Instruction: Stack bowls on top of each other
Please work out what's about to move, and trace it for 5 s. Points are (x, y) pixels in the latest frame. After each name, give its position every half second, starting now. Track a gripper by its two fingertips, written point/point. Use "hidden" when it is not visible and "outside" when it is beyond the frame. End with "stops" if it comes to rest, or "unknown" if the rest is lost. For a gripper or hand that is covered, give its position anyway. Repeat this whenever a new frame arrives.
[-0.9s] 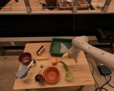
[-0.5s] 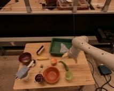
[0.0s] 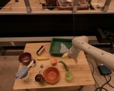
orange bowl: (52, 75) (52, 75) (52, 75) (52, 75) (52, 75) (52, 75) (52, 75) (52, 74) (52, 72) (54, 68) (55, 58)
robot's right gripper: (75, 62)/(63, 59) (75, 62)/(63, 59) (75, 62)/(63, 59) (73, 63)/(61, 59) (69, 64)/(58, 61) (64, 67)/(53, 65) (63, 68)/(53, 68) (61, 70)/(53, 70) (60, 70)/(56, 70) (60, 68)/(59, 68) (63, 59)/(62, 59)

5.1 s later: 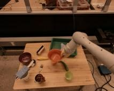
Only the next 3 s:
orange bowl: (55, 56) (46, 50) (43, 50) (37, 51) (28, 54) (24, 55) (24, 56)
robot's right gripper: (62, 57)/(61, 56) (52, 53)/(51, 52) (48, 52)/(48, 52) (45, 53)/(44, 53) (34, 55)/(33, 55) (31, 58)/(29, 57) (34, 58)/(25, 54)

